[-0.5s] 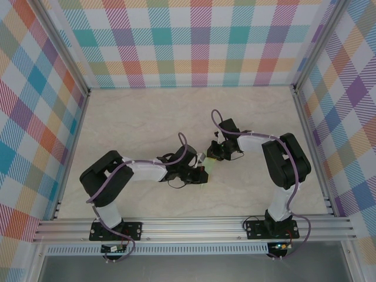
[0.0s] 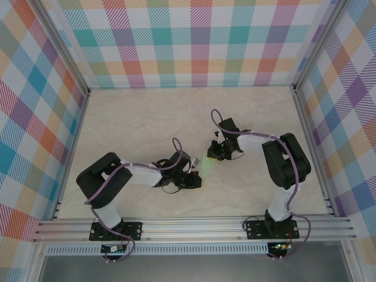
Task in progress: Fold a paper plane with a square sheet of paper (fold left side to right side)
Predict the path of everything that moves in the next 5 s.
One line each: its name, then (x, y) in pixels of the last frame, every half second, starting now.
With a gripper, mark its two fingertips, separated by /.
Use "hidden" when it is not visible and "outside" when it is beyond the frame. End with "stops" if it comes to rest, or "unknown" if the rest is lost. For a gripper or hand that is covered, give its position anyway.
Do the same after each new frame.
green paper plane: (207, 164) (207, 165) (207, 165) (196, 163) (195, 164) (203, 169) (203, 164) (204, 151) (205, 138) (205, 131) (206, 132)
robot's left gripper: (201, 186)/(201, 186) (195, 181)/(196, 182) (176, 160)/(183, 160) (169, 155)/(177, 155) (160, 152)/(171, 152) (158, 151)/(177, 154) (154, 149)/(173, 157) (153, 152)/(172, 159) (155, 154)/(173, 162) stops
robot's right gripper: (209, 156)/(211, 157) (210, 150)/(216, 151) (206, 158)/(220, 160) (202, 158)/(202, 158) (207, 169)/(211, 170) (209, 167)/(219, 167) (199, 179)/(209, 178) (200, 176)/(201, 176) (204, 137)/(205, 137) (204, 142)/(205, 142) (202, 143)/(206, 142)

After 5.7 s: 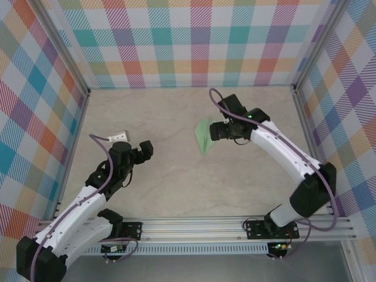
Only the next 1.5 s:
robot's left gripper: (127, 149)/(147, 143) (112, 145)/(134, 140) (118, 142)/(138, 140) (119, 142)/(139, 141)
robot's right gripper: (215, 133)/(234, 130) (258, 151)/(280, 156) (252, 141)/(272, 143) (247, 135)/(266, 135)

